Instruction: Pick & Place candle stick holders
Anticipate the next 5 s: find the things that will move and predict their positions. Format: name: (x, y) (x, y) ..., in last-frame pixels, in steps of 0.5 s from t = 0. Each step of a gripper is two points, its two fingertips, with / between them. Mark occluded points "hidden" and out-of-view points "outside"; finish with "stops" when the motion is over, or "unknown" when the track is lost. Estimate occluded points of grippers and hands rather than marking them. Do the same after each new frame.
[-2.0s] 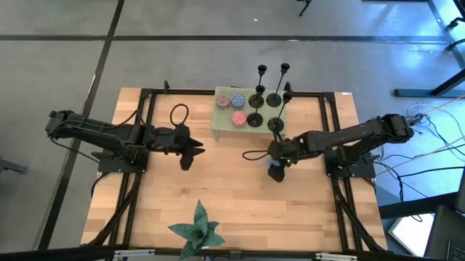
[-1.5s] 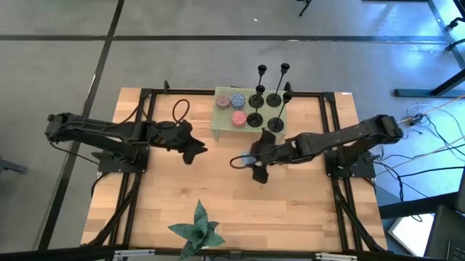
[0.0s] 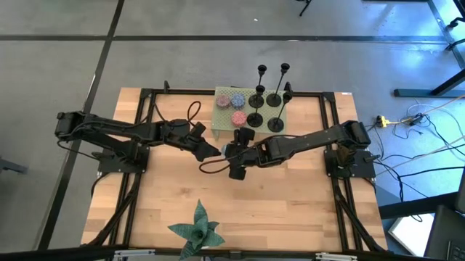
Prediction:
light blue candle tin: (228, 151) (226, 148) (226, 147) (227, 147) (228, 149) (228, 146) (228, 144) (228, 142) (226, 137) (221, 126) (222, 119)
robot's left gripper: (219, 151)/(221, 154) (220, 150)/(222, 153) (222, 149)/(224, 153) (223, 142)/(226, 146) (225, 145)/(227, 149) (225, 145)/(228, 149) (225, 145)/(227, 149) (225, 143)/(227, 147) (222, 128)/(223, 132) (217, 125)/(220, 127) (218, 118)/(222, 119)
robot's right gripper: (228, 158)/(232, 143) (224, 158)/(228, 143) (225, 159)/(228, 143) (226, 160)/(229, 144) (229, 159)/(232, 143) (226, 154)/(230, 139) (226, 154)/(230, 138) (230, 156)/(233, 138) (256, 155)/(261, 135) (281, 171)/(285, 152) (281, 171)/(283, 153)

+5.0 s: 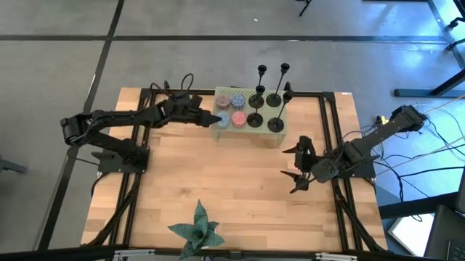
robot's left gripper: (218, 118)/(222, 119) (217, 116)/(221, 117) (214, 116)/(219, 118) (215, 118)/(219, 120) (201, 110)/(201, 115) (177, 116)/(177, 120) (174, 121)/(175, 124) (180, 128)/(181, 130) (182, 134)/(182, 137) (184, 137)/(184, 140) (185, 138)/(185, 141)
robot's right gripper: (281, 171)/(283, 153) (281, 172)/(282, 153) (280, 173)/(281, 154) (280, 173)/(281, 154) (281, 169)/(280, 151) (283, 159)/(286, 139) (298, 156)/(298, 138) (298, 156)/(298, 139) (296, 168)/(292, 151) (297, 171)/(292, 153) (295, 165)/(292, 147)

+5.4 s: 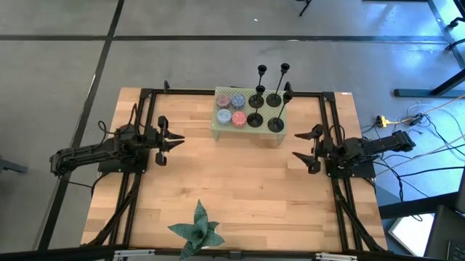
robot's right gripper: (293, 153)/(295, 136) (294, 152)/(293, 147) stops

